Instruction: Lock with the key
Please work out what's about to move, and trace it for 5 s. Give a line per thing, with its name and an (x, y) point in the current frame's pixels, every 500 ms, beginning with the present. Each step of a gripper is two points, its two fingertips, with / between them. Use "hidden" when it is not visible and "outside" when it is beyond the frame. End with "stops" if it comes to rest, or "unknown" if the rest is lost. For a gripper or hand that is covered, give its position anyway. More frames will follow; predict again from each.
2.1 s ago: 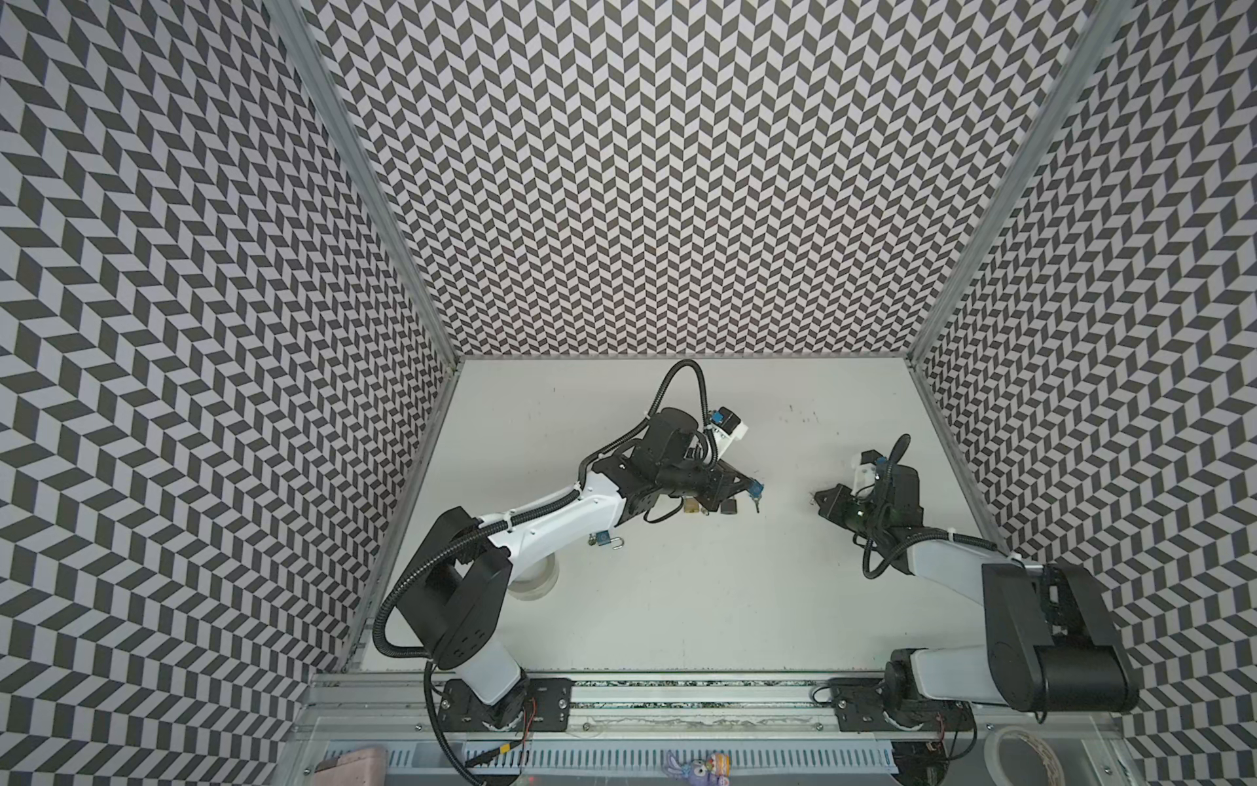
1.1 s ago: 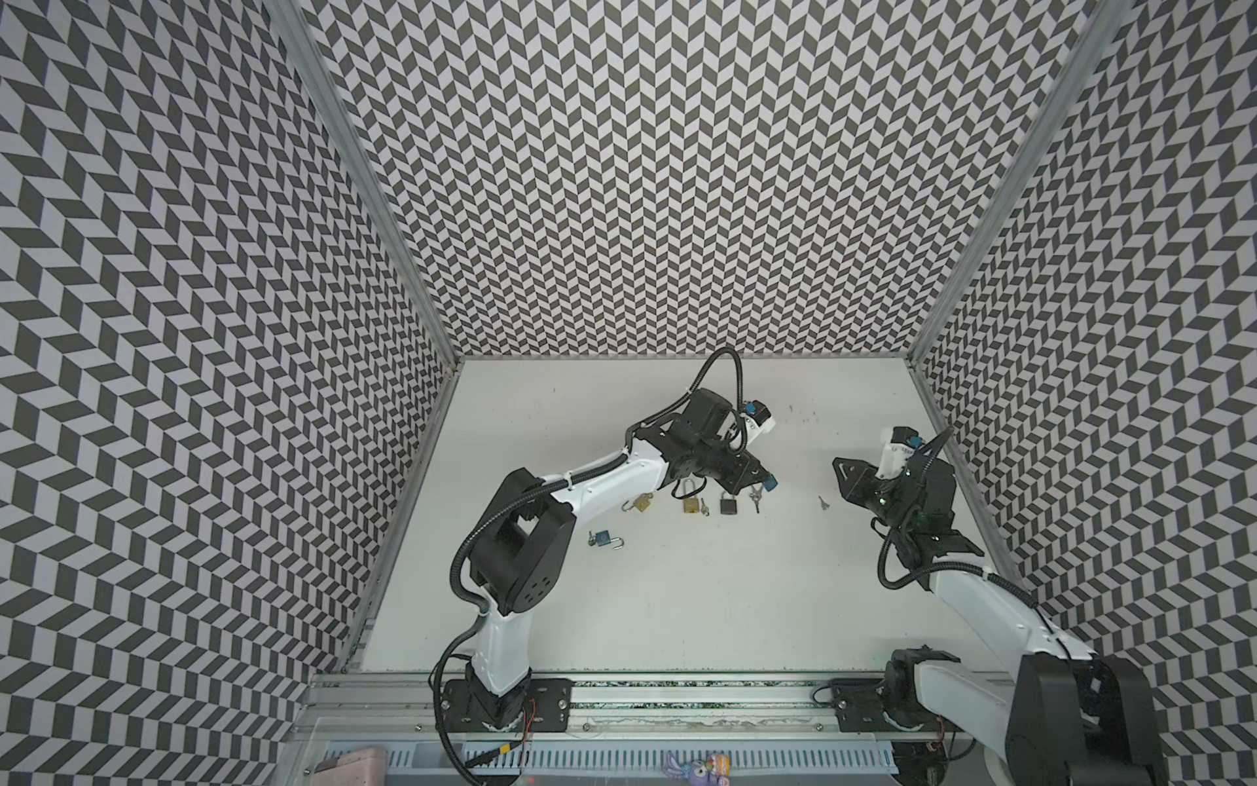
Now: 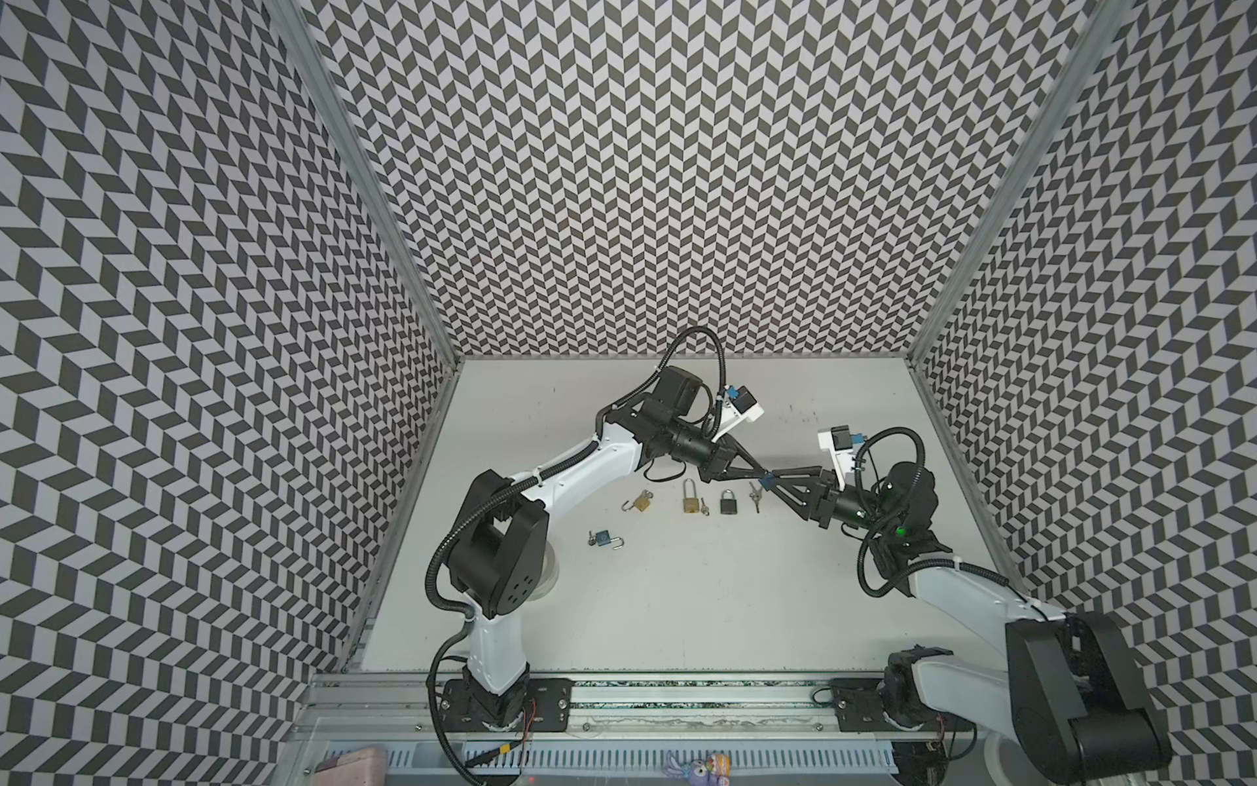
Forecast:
blue padlock: (766, 477) (766, 479) (779, 475) (790, 490) (793, 501) (793, 502) (792, 501) hidden hidden hidden hidden
left gripper: (764, 472)/(760, 476) (762, 470)/(758, 476) (753, 444)/(727, 465) (729, 436)/(700, 468) (718, 439)/(692, 472) (715, 440)/(690, 474) (696, 441)/(673, 477) (633, 435)/(618, 474) (587, 441)/(576, 478) (574, 443)/(564, 479) (575, 439)/(565, 475)
right gripper: (770, 472)/(764, 483) (768, 477)/(766, 485) (780, 474)/(779, 482) (788, 488)/(788, 496) (790, 500)/(790, 507) (792, 497)/(796, 512) (780, 488)/(787, 514) (731, 478)/(733, 510) (665, 498)/(677, 527) (628, 513)/(642, 541) (635, 507)/(642, 531)

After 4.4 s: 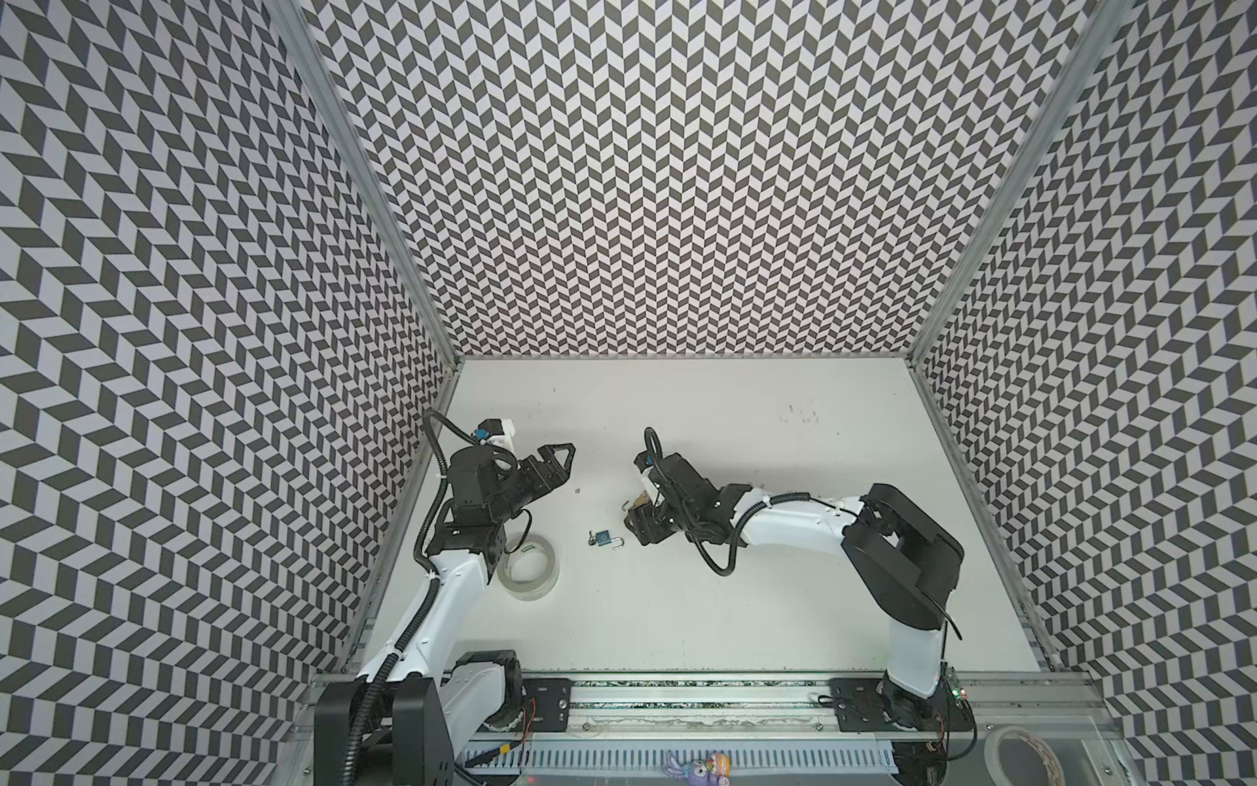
small brass padlock: (640, 503) (640, 503) (640, 503) (641, 503) (641, 502) (642, 501) (662, 486) (693, 467) (701, 479) stops
left gripper: (573, 444)/(564, 479) (575, 440)/(564, 476) (577, 435)/(565, 472) (577, 432)/(565, 469) (576, 431)/(565, 469) (576, 431)/(564, 468) (590, 425)/(586, 461) (627, 423)/(646, 445) (669, 440)/(683, 467) (690, 460)/(694, 485) (695, 472)/(695, 479)
right gripper: (626, 515)/(642, 542) (633, 508)/(642, 533) (640, 501)/(642, 524) (645, 497)/(642, 517) (645, 497)/(643, 513) (646, 497)/(644, 508) (662, 484)/(661, 494) (693, 467)/(693, 475) (701, 476)/(702, 486) stops

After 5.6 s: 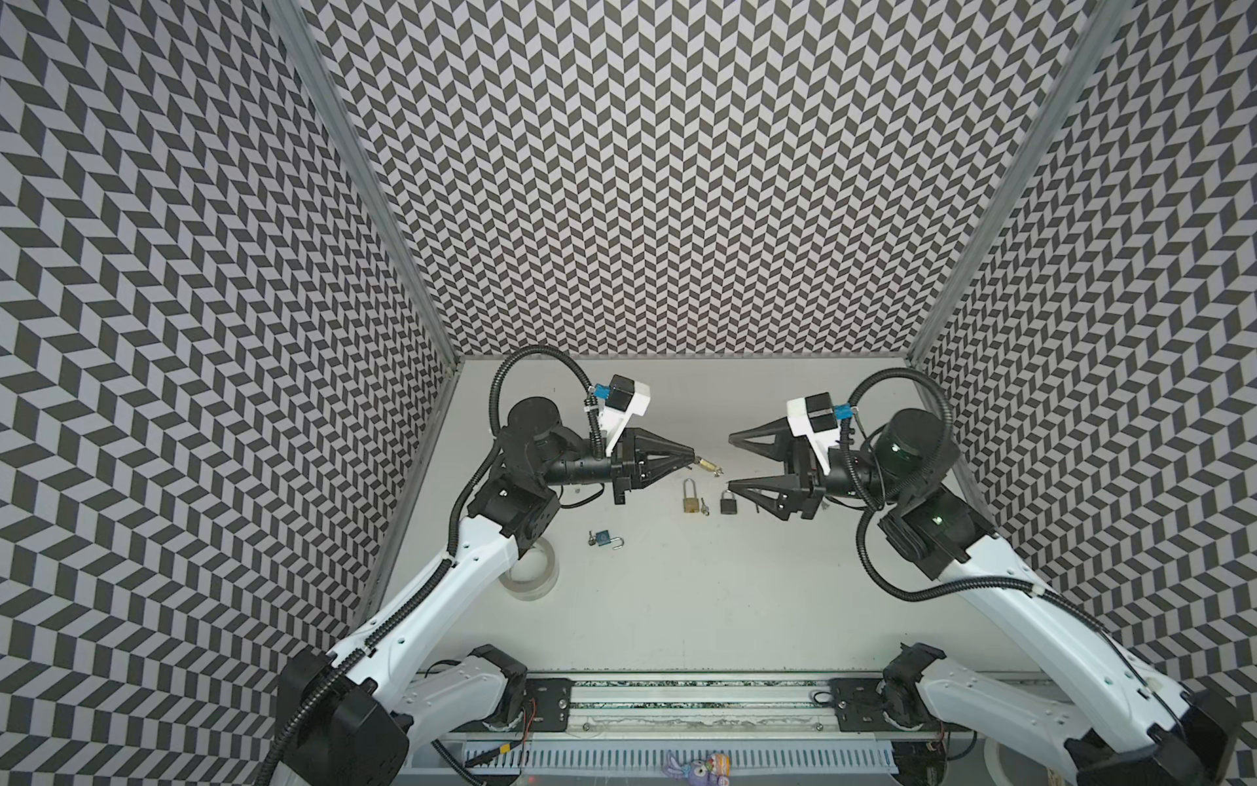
left gripper: (695, 452)/(695, 458) (697, 438)/(697, 444) (709, 441)/(709, 449) (713, 442)/(713, 448) (712, 442)/(712, 448) (713, 438)/(713, 446) (713, 428)/(713, 436) (689, 429)/(689, 435) stops
right gripper: (729, 436)/(729, 485) (733, 424)/(735, 470) (724, 438)/(726, 470) (720, 446)/(722, 465) (719, 448)/(720, 463) (719, 444)/(718, 458) (725, 435)/(721, 454) (735, 434)/(732, 461) (715, 447)/(715, 468) stops

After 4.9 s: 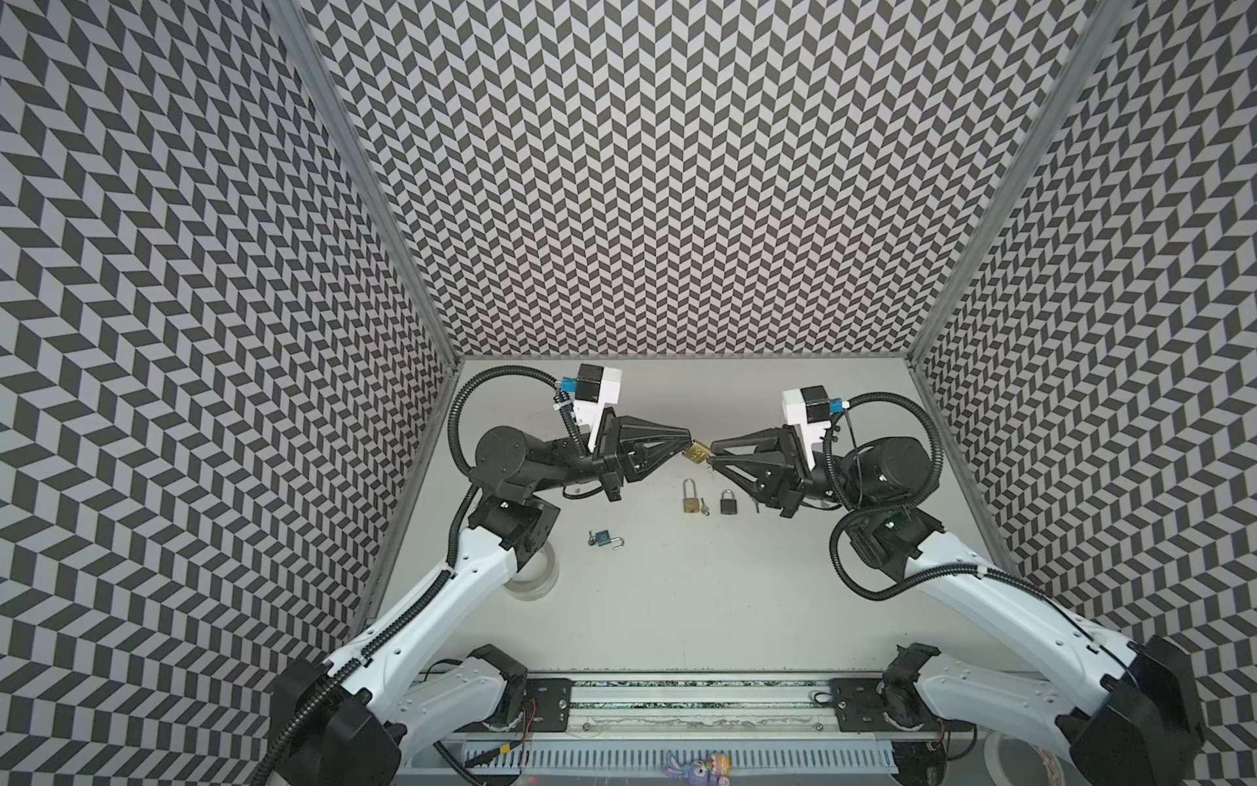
small brass padlock: (697, 452) (697, 450) (693, 451) (677, 441) (672, 421) (659, 435) (652, 460) (648, 497) stops
silver keys on ring: (713, 464) (711, 469) (714, 471) (721, 463) (738, 446) (747, 445) (749, 450) stops
left gripper: (691, 434)/(691, 440) (691, 433)/(691, 440) (687, 432)/(687, 439) (672, 423)/(672, 429) (671, 406)/(671, 411) (662, 422)/(659, 428) (659, 450)/(655, 456) (658, 487)/(652, 493) (665, 500)/(658, 506) (664, 497)/(655, 501) (664, 493)/(649, 497)
right gripper: (711, 444)/(711, 462) (708, 454)/(708, 462) (711, 456)/(711, 462) (723, 453)/(723, 459) (742, 441)/(742, 447) (747, 445)/(747, 451) (751, 449)/(751, 455) stops

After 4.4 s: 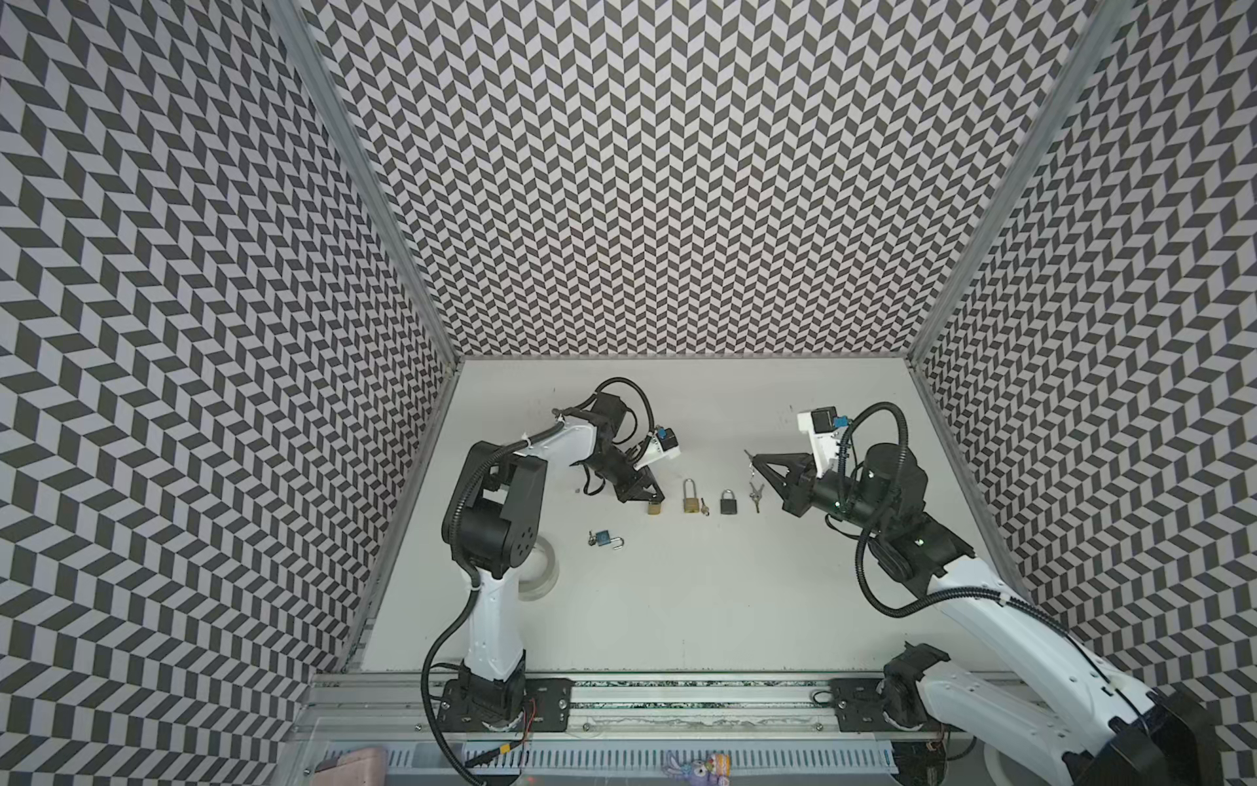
silver keys on ring: (750, 458) (753, 458) (756, 458) (748, 467) (710, 501) (681, 522) (664, 520) (671, 515) (667, 507) (666, 506) hidden
left gripper: (664, 497)/(656, 501) (664, 493)/(650, 497) (664, 489)/(644, 493) (655, 470)/(630, 481) (621, 420)/(606, 451) (602, 406)/(595, 448) (611, 439)/(605, 482) (614, 443)/(608, 485) (607, 442)/(603, 483) (598, 441)/(594, 481) (577, 438)/(575, 479)
right gripper: (752, 456)/(752, 462) (755, 456)/(755, 462) (758, 456)/(758, 462) (749, 464)/(750, 470) (709, 493)/(712, 499) (679, 513)/(682, 519) (662, 514)/(666, 520) (671, 504)/(673, 512) (663, 494)/(669, 508) (657, 490)/(666, 510) (638, 503)/(663, 532)

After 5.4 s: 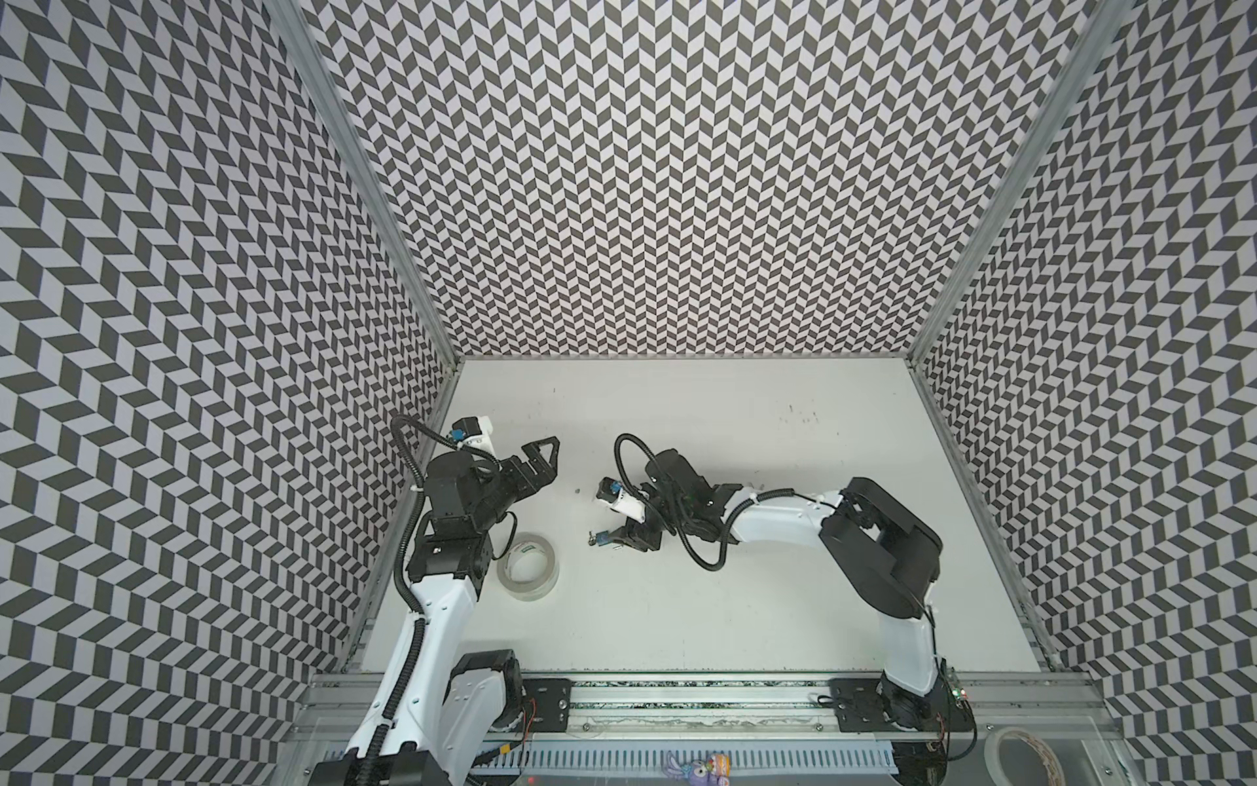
blue padlock: (605, 538) (605, 538) (605, 538) (615, 535) (647, 515) (680, 489) (696, 489) (703, 489) (702, 488) (701, 487) (696, 479)
left gripper: (556, 438)/(552, 477) (552, 440)/(548, 479) (552, 441)/(548, 481) (555, 443)/(551, 481) (581, 447)/(587, 475) (634, 443)/(658, 468) (671, 455)/(691, 485) (694, 469)/(709, 497) (695, 472)/(709, 496) (700, 478)/(709, 494) (700, 475)/(701, 483)
right gripper: (611, 529)/(615, 542) (605, 531)/(605, 548) (604, 532)/(604, 546) (613, 530)/(613, 541) (646, 511)/(646, 520) (680, 483)/(679, 493) (696, 483)/(697, 492) (703, 483)/(705, 493) (702, 482)/(704, 492) (701, 481)/(703, 492) (706, 468)/(702, 500)

